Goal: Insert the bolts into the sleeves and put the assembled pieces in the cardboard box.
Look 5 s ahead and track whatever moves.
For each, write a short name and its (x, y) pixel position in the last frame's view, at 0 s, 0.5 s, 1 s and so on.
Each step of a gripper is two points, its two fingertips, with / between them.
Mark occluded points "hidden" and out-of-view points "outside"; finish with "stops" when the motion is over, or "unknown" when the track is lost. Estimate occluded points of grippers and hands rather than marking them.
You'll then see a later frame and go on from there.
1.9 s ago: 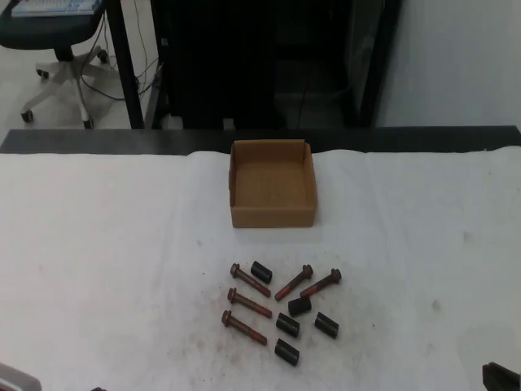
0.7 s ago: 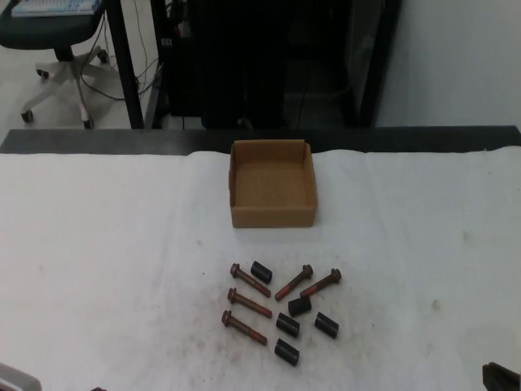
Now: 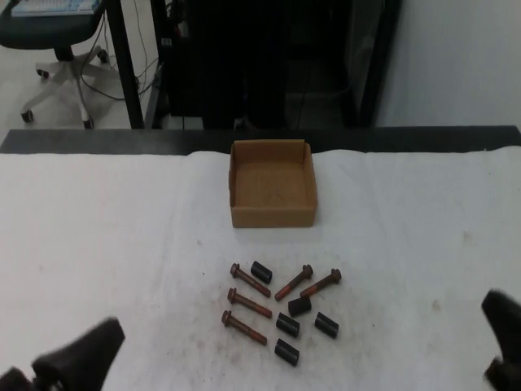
left gripper: (113, 322)/(120, 329) (152, 279)/(158, 289) (241, 248)/(239, 257) (199, 244)/(197, 253) (164, 239)/(155, 253) (145, 234)/(123, 257) (146, 230)/(124, 253) stops
right gripper: (484, 302)/(492, 292) (454, 283)/(461, 272) (406, 270)/(406, 260) (342, 212)/(343, 202) (281, 231)/(283, 216) (235, 335)/(242, 311) (237, 329)/(245, 306) (233, 330)/(242, 308) (232, 336)/(240, 315) (232, 338)/(240, 319) (228, 333)/(234, 320)

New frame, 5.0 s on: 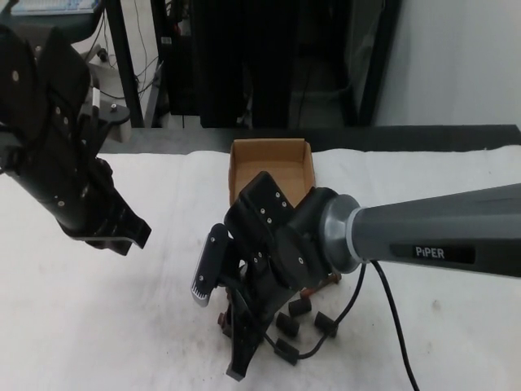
rusty bolt: (239, 329) (256, 221) (344, 178) (425, 194) (433, 190) (440, 178) stops
left gripper: (147, 229)/(125, 251) (153, 232)/(142, 263) (219, 245)/(212, 278) (296, 284)/(297, 313) (326, 312)/(312, 335) (334, 353)/(303, 370) (318, 335)/(285, 354) (330, 337)/(298, 355) (325, 333)/(294, 351) (328, 330)/(305, 348) (333, 327)/(321, 345)
right gripper: (228, 333)/(234, 320) (242, 221)/(249, 210) (330, 173)/(337, 164) (412, 185)/(419, 176) (421, 181)/(428, 172) (427, 168)/(434, 158) stops

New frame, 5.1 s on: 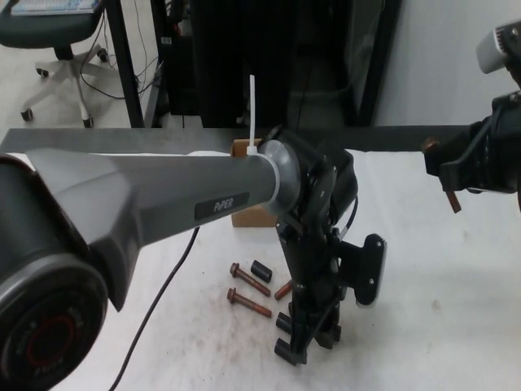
rusty bolt: (442, 175) (443, 175) (446, 174) (432, 138) (371, 68) (274, 46) (225, 35) (213, 23) (201, 46) (195, 58) (192, 55)
black sleeve: (329, 330) (329, 320) (331, 295) hidden (218, 128) (229, 151) (226, 140) (211, 102) (211, 103) (199, 77) (197, 72)
left gripper: (335, 327)/(325, 345) (334, 317)/(324, 334) (335, 292)/(327, 307) (296, 170)/(293, 182) (233, 134)/(239, 145) (230, 154)/(236, 169) (227, 143)/(233, 161) (214, 108)/(221, 125) (214, 108)/(221, 125) (203, 81)/(212, 97) (200, 77)/(209, 92)
right gripper: (429, 165)/(436, 156) (430, 165)/(436, 155) (432, 165)/(438, 155) (422, 126)/(428, 118) (362, 44)/(368, 37) (261, 18)/(269, 12) (211, 10)/(220, 5) (200, 2)/(209, 0) (183, 16)/(194, 11) (179, 20)/(190, 15) (177, 16)/(187, 11)

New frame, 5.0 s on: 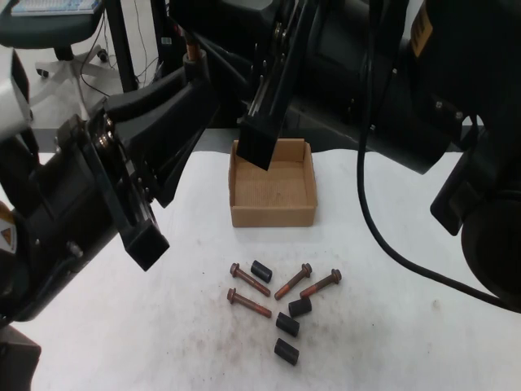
rusty bolt: (192, 55) (190, 83) (215, 84) (262, 85) (286, 122) (282, 147) (278, 171) (274, 195) (274, 195) hidden hidden
black sleeve: (197, 72) (186, 64) (215, 68) (264, 73) (288, 114) (285, 140) (281, 166) (278, 192) (277, 192) hidden hidden
left gripper: (200, 77)/(209, 92) (188, 63)/(198, 77) (216, 69)/(224, 82) (260, 72)/(265, 82) (286, 114)/(290, 123) (277, 101)/(275, 118) (268, 89)/(261, 113) (259, 76)/(247, 108) (167, 240)/(176, 269) (136, 273)/(145, 313) (130, 279)/(139, 324)
right gripper: (177, 16)/(187, 11) (173, 35)/(183, 23) (274, 3)/(287, 0) (341, 30)/(351, 18) (434, 102)/(436, 86) (430, 113)/(432, 97) (425, 124)/(427, 109) (421, 135)/(422, 121) (293, 252)/(297, 236) (246, 280)/(249, 257) (241, 304)/(247, 281)

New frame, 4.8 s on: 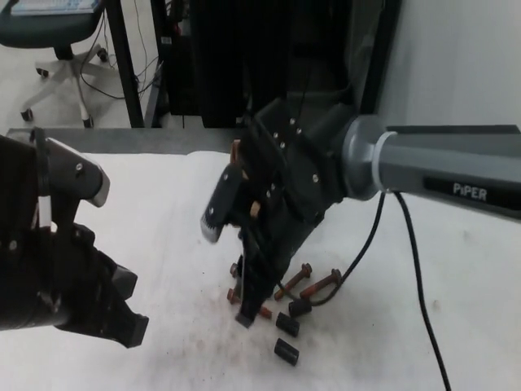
rusty bolt: (248, 303) (248, 303) (248, 303) (248, 303) (248, 303) (248, 303) (256, 269) (305, 142) (370, 145) (436, 148) (469, 147)
left gripper: (129, 279)/(139, 324) (130, 279)/(139, 324) (134, 260)/(143, 308) (134, 260)/(143, 308) (134, 260)/(143, 308) (134, 260)/(143, 308) (139, 262)/(144, 310) (167, 267)/(160, 314) (221, 251)/(221, 293) (275, 235)/(282, 271) (296, 253)/(311, 283)
right gripper: (237, 298)/(243, 275) (247, 314)/(253, 290) (243, 308)/(251, 286) (242, 311)/(249, 289) (239, 312)/(247, 292) (236, 309)/(243, 292) (242, 271)/(248, 260) (288, 140)/(295, 129) (354, 139)/(361, 128) (420, 137)/(428, 127) (454, 135)/(461, 125)

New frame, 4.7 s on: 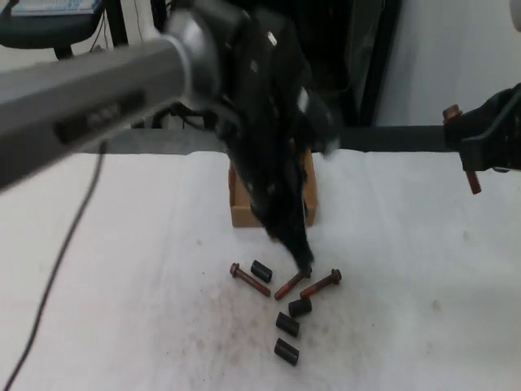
rusty bolt: (462, 149) (474, 146) (485, 143) (485, 138) (485, 136) (486, 140) (486, 144) (482, 139) (476, 131) (418, 58) (280, 27)
black sleeve: (300, 306) (300, 306) (300, 306) hidden hidden hidden hidden hidden hidden (277, 191) (260, 169)
left gripper: (296, 229)/(306, 262) (296, 269)/(314, 296) (296, 310)/(322, 331) (291, 309)/(316, 332) (291, 310)/(315, 333) (291, 311)/(310, 329) (291, 312)/(304, 326) (301, 260)/(312, 273) (313, 195)/(324, 208) (279, 195)/(286, 208) (265, 171)/(274, 193)
right gripper: (447, 137)/(454, 127) (459, 134)/(466, 124) (471, 130)/(478, 121) (471, 125)/(478, 116) (471, 123)/(478, 113) (471, 127)/(478, 118) (471, 132)/(478, 122) (468, 126)/(474, 116) (463, 118)/(470, 108) (409, 40)/(416, 29) (268, 2)/(278, 0)

